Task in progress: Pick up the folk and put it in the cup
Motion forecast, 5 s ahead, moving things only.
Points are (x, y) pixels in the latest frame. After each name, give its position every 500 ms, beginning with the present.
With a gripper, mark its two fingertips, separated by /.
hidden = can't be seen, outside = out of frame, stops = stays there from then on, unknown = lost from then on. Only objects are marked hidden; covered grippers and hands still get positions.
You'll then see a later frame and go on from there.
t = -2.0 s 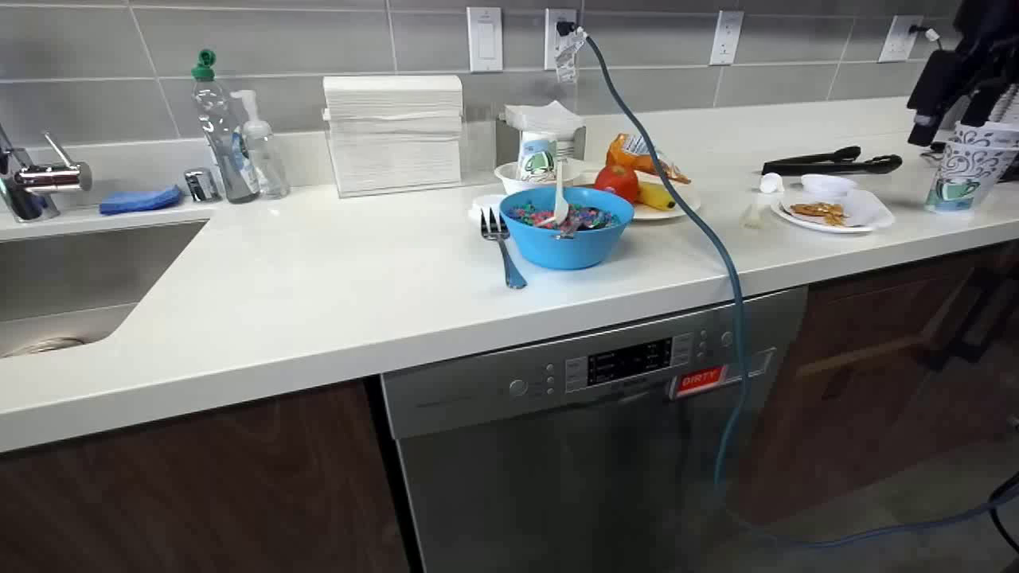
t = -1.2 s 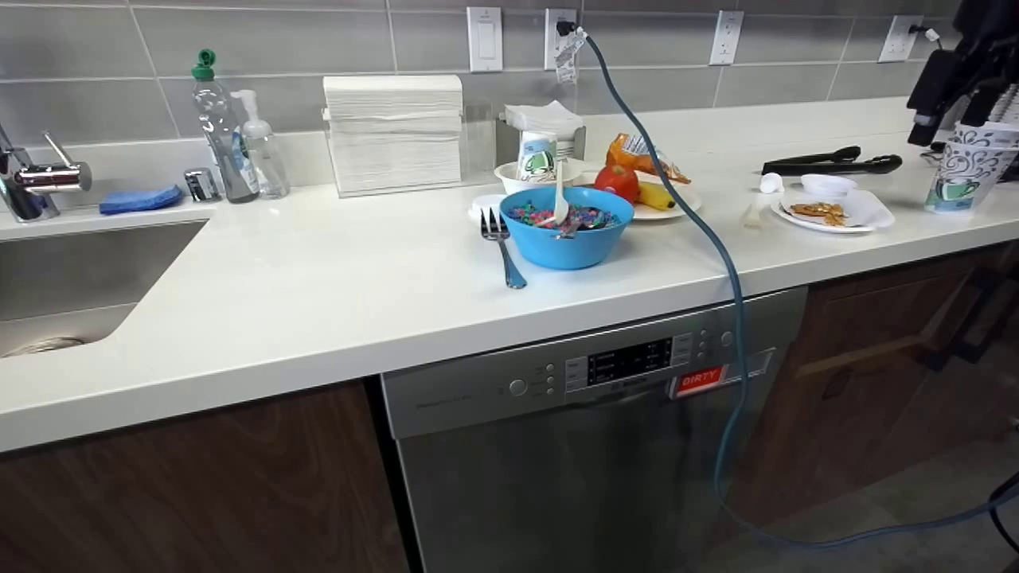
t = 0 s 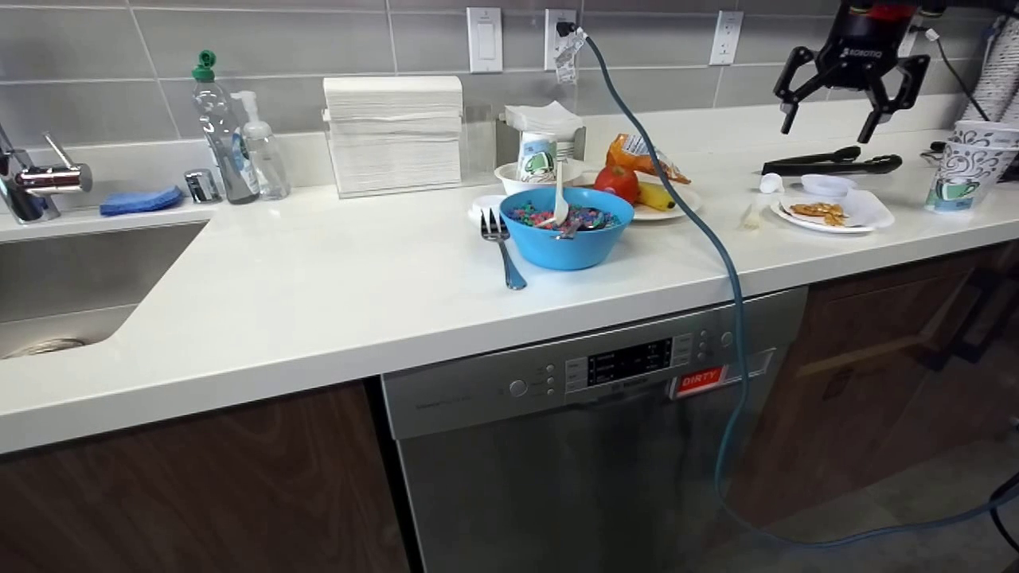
white plastic fork: (755, 210) (755, 210) (755, 210) (755, 210) (755, 210) (755, 210) (755, 210) (755, 210) (751, 208) (748, 158) (803, 85)
gripper: (859, 145)/(787, 136) (804, 176)/(744, 160) (802, 179)/(743, 164) (809, 192)/(749, 178) (802, 205)/(744, 192) (769, 209)/(735, 199) (762, 212)/(736, 204) (765, 214)/(735, 204) (761, 219)/(742, 213) (738, 180)/(731, 177) (785, 97)/(780, 93)

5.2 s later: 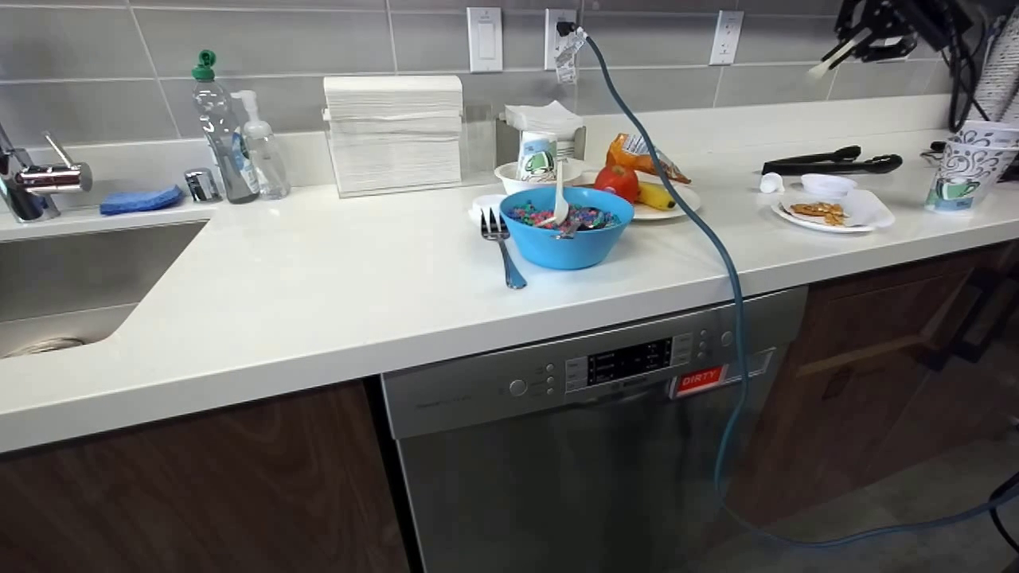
white plastic fork: (838, 54) (911, 41) (927, 32) (959, 31) (983, 62) (985, 100) hidden hidden hidden hidden hidden
gripper: (829, 66)/(824, 61) (922, 44)/(916, 40) (921, 27)/(914, 23) (974, 20)/(965, 17) (1014, 52)/(1004, 49) (1017, 93)/(1008, 91) (1017, 111)/(1008, 109) outside/(991, 108) outside/(972, 98) outside/(996, 54) outside

